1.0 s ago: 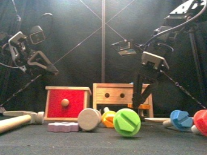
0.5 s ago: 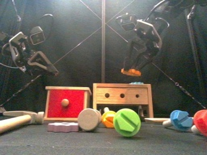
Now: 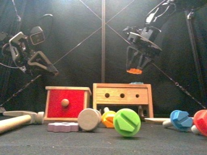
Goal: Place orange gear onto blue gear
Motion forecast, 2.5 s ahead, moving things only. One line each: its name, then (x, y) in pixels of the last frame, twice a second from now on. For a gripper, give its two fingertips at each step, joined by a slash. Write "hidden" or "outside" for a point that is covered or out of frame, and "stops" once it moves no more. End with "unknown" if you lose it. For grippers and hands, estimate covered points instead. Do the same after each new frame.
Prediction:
orange gear: (134, 71) (136, 76) (136, 80) stops
right gripper: (128, 71)/(138, 71) (130, 76)/(140, 76) (129, 80)/(141, 80) stops

